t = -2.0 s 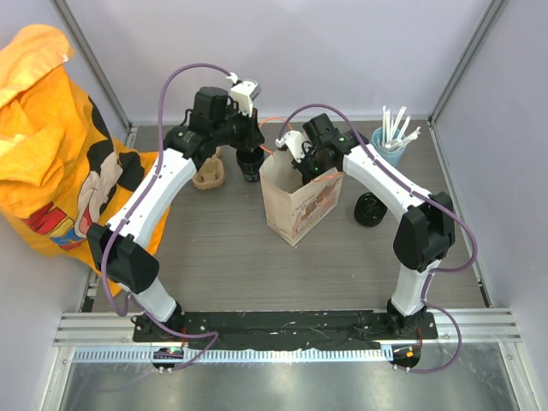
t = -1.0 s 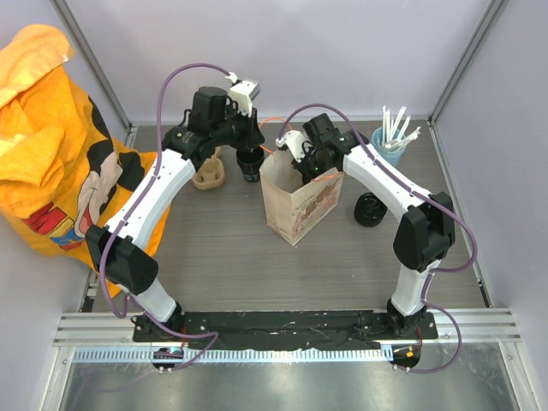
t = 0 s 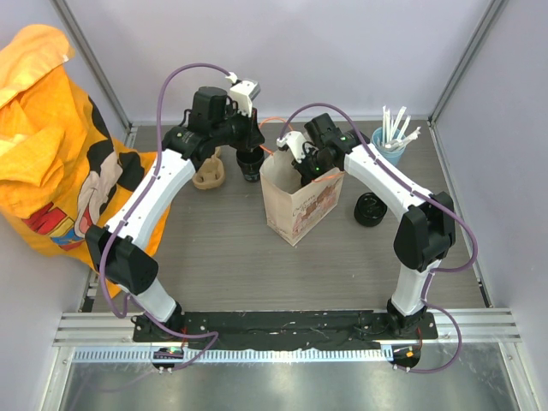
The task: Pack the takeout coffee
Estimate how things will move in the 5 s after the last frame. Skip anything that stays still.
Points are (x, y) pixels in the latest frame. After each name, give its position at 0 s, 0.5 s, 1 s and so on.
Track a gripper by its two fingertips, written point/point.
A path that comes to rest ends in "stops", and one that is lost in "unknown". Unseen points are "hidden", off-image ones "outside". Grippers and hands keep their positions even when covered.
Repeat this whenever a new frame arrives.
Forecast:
robot's left gripper: (262, 138)/(263, 138) (262, 138)/(263, 139) (262, 138)/(263, 138) (262, 138)/(263, 139) (263, 138)/(263, 139) (263, 139)/(263, 139) (263, 139)/(263, 140) (262, 139)/(264, 140) (259, 137)/(268, 141) (256, 136)/(272, 143) (255, 126)/(279, 139)
robot's right gripper: (310, 186)/(311, 185) (311, 186)/(311, 185) (310, 186)/(311, 185) (312, 185)/(312, 185) (312, 185)/(312, 184) (309, 189)/(317, 179) (310, 189)/(322, 172) (310, 183)/(326, 161) (313, 171)/(331, 146) (315, 166)/(334, 139) (340, 134)/(370, 105)

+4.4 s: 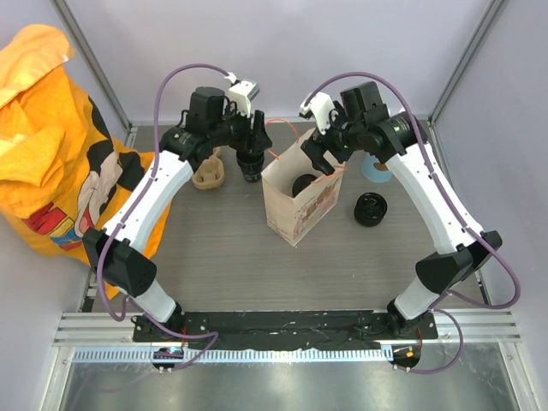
white wrapped straw: hidden hidden hidden (395, 132) (395, 132) (395, 132) (395, 132) (395, 132) (395, 129) (396, 125) (400, 107)
robot's left gripper: (257, 136)/(271, 142) (255, 130)/(279, 142) (227, 108)/(254, 126) (194, 142)/(223, 160) (196, 153)/(222, 169) stops
robot's right gripper: (315, 166)/(334, 139) (333, 141)/(360, 112) (379, 111)/(420, 92) (404, 111)/(440, 104) (397, 133)/(417, 132) (388, 136)/(402, 136) (389, 139)/(396, 139) (390, 143)/(395, 143) (392, 143)/(394, 143) (399, 129)/(401, 129) (415, 107)/(418, 107)

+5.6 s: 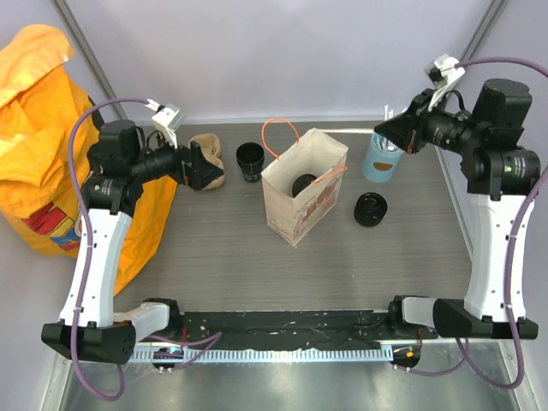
white wrapped straw: (347, 131) (311, 164) (300, 173) (292, 182) hidden hidden hidden hidden hidden hidden hidden
robot's left gripper: (200, 156)/(223, 170) (200, 156)/(222, 169) (198, 156)/(220, 169) (199, 156)/(220, 169) (199, 156)/(220, 168) (208, 150)/(230, 164) (235, 117)/(260, 134) (249, 114)/(273, 132) (266, 125)/(276, 133) (271, 118)/(277, 123) (276, 122)/(277, 123)
robot's right gripper: (377, 127)/(379, 126) (338, 148)/(339, 147) (314, 157)/(315, 156) (292, 172)/(294, 170) (277, 178)/(285, 160) (304, 169)/(315, 140) (338, 190)/(349, 161) (330, 171)/(339, 151) (332, 166)/(336, 158) (333, 174)/(335, 166) (331, 179)/(334, 172)

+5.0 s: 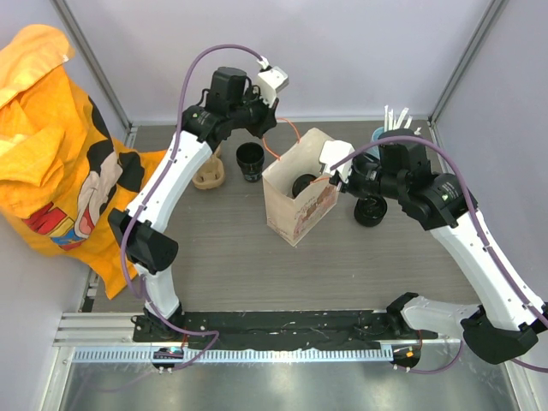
robot's left gripper: (276, 122)/(277, 123) (279, 120)/(279, 120) (283, 117)/(284, 117) (285, 115)/(285, 116) (285, 116)/(285, 116) (285, 116)/(285, 116) (287, 118)/(287, 119) (290, 119)/(290, 120) (298, 118)/(298, 118) (304, 114)/(304, 114) (308, 113)/(312, 117)
robot's right gripper: (331, 179)/(334, 172) (331, 185)/(333, 178) (330, 189)/(331, 184) (330, 189)/(336, 169) (328, 180)/(334, 159) (329, 172)/(330, 171) (326, 184)/(326, 183) (316, 194)/(316, 193) (311, 201)/(311, 200) (308, 205)/(308, 205) (307, 209)/(307, 206)

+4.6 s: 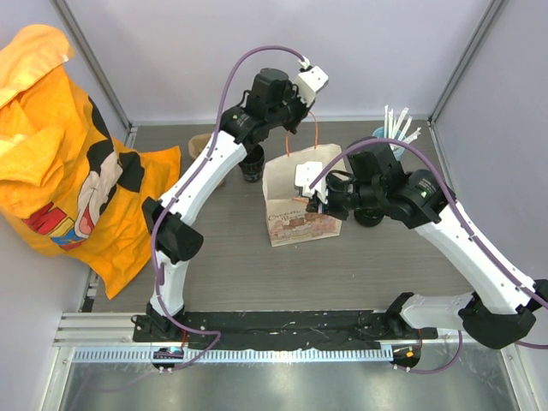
robot's left gripper: (307, 114)/(307, 114) (302, 106)/(316, 122) (291, 97)/(314, 123) (262, 77)/(290, 109) (168, 89)/(209, 106) (146, 126)/(183, 136) (148, 132)/(182, 142) (157, 137)/(188, 145) (159, 146)/(188, 151) stops
robot's right gripper: (307, 208)/(307, 207) (307, 214)/(308, 200) (311, 212)/(319, 176) (330, 187)/(350, 149) (380, 139)/(423, 116) (400, 124)/(447, 109) (435, 122)/(476, 119) (413, 143)/(449, 133) (402, 155)/(432, 144) stops

